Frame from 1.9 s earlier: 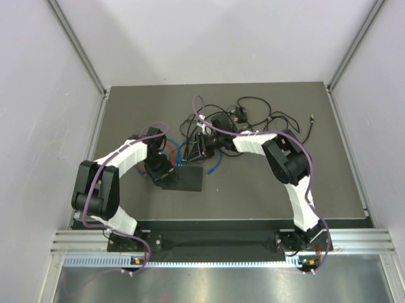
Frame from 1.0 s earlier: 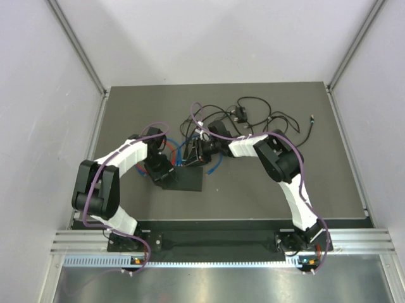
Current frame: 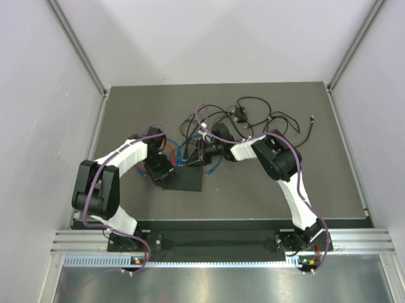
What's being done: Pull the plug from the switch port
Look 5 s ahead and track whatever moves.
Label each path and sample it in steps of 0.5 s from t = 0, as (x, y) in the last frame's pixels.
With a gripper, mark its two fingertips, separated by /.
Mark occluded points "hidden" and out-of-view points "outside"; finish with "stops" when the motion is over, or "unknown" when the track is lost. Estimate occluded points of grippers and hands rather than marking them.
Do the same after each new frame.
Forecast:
black network switch: (181, 178) (181, 178) (181, 177) (182, 175) (185, 170) (179, 174) (166, 184) stops
black ethernet cable: (246, 131) (246, 131) (246, 131) (246, 131) (248, 129) (246, 130) (236, 133) stops
black ethernet cable: (217, 134) (217, 134) (217, 134) (218, 132) (220, 129) (219, 132) (210, 139) stops
blue ethernet cable: (200, 151) (200, 151) (200, 151) (200, 150) (203, 146) (200, 148) (189, 155) stops
blue ethernet cable: (158, 155) (158, 154) (158, 154) (158, 152) (161, 148) (159, 149) (148, 155) stops
red ethernet cable: (156, 156) (156, 156) (156, 155) (157, 154) (159, 150) (156, 150) (144, 157) stops
robot's left gripper: (166, 187)/(175, 181) (166, 188)/(175, 182) (167, 190)/(176, 184) (169, 188)/(178, 182) (171, 184)/(180, 178) (160, 186)/(170, 180) (158, 193)/(168, 187) (157, 198)/(166, 192) stops
robot's right gripper: (186, 165)/(187, 165) (188, 164)/(188, 164) (187, 163)/(187, 163) (187, 159)/(187, 159) (190, 156)/(191, 156) (184, 160)/(185, 160) (170, 170)/(170, 170) (172, 172)/(174, 173) stops

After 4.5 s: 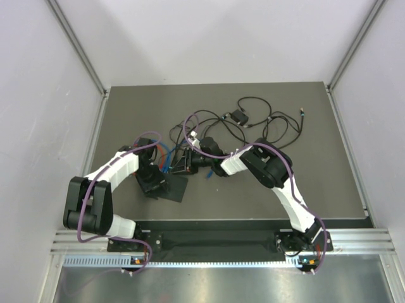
black ethernet cable: (235, 134) (235, 134) (235, 134) (235, 134) (239, 132) (242, 130) (248, 127) (262, 123) (271, 121) stops
robot's left gripper: (157, 197)/(166, 192) (157, 197)/(166, 192) (157, 198)/(166, 192) (157, 200)/(167, 193) (158, 201)/(168, 194) (159, 202)/(170, 195) (159, 201)/(170, 194) (154, 192)/(166, 185) (144, 192)/(156, 183) (144, 196)/(155, 187) (145, 196)/(156, 188)
robot's right gripper: (172, 172)/(173, 172) (172, 172)/(173, 173) (171, 173)/(171, 173) (171, 173)/(171, 173) (172, 171)/(172, 171) (173, 166)/(173, 166) (184, 144)/(184, 144) (251, 115)/(251, 116) (246, 122)/(257, 124) (177, 143)/(183, 143) (166, 167)/(171, 168)

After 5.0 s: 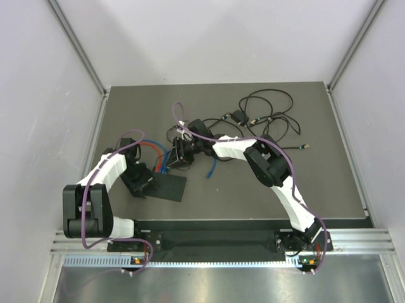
robot's right gripper: (166, 166)/(171, 168) (167, 172)/(171, 173) (165, 172)/(168, 173) (166, 172)/(168, 173) (166, 173)/(167, 173) (166, 171)/(167, 171) (167, 170)/(168, 170) (167, 167)/(168, 167) (169, 164)/(170, 164) (170, 160)/(172, 161) (170, 156)/(175, 157)

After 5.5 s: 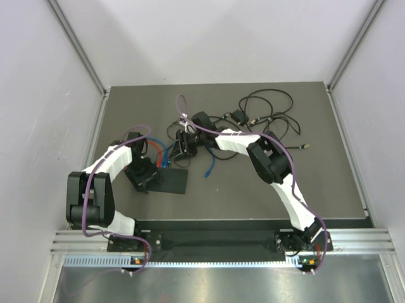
robot's right gripper: (169, 159)/(175, 161) (164, 166)/(169, 167) (167, 169)/(171, 170) (167, 167)/(169, 168) (167, 167)/(169, 168) (167, 166)/(169, 167) (168, 167)/(169, 168) (169, 167)/(170, 167) (170, 165)/(171, 166) (172, 161)/(173, 161) (172, 161)/(173, 161)

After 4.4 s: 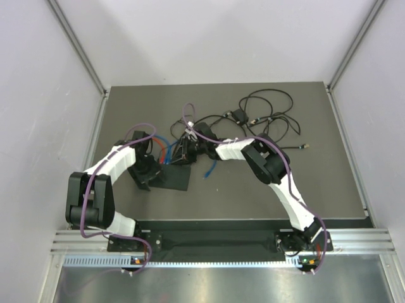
black ethernet cable: (211, 136) (213, 134) (215, 129) (226, 121) (229, 124) stops
black power adapter: (240, 117) (241, 116) (242, 116) (251, 113) (256, 112) stops
robot's right gripper: (172, 162)/(173, 162) (172, 161)/(173, 161) (186, 135)/(186, 135) (219, 117)/(219, 117) (237, 124)/(245, 126) (179, 130)/(186, 129) (165, 159)/(171, 160) (167, 161)/(171, 162) (165, 162)/(169, 163) stops

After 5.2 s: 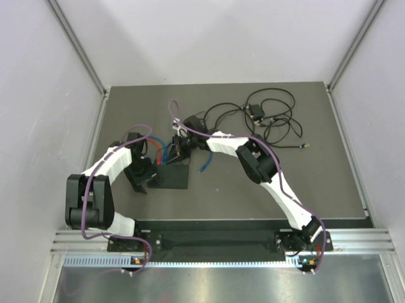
black network switch: (167, 176) (167, 176) (167, 173) (167, 174) (167, 180) (167, 185) stops
robot's left gripper: (146, 192)/(158, 184) (147, 193)/(159, 184) (148, 191)/(160, 182) (148, 191)/(160, 182) (146, 191)/(160, 181) (145, 190)/(158, 181) (148, 201)/(161, 191) stops
robot's right gripper: (167, 164)/(167, 164) (166, 162)/(166, 162) (165, 158)/(165, 158) (174, 157)/(174, 157) (178, 167)/(180, 167) (184, 169)/(187, 168) (172, 161)/(178, 160) (163, 172)/(168, 172) (163, 173)/(166, 174) stops

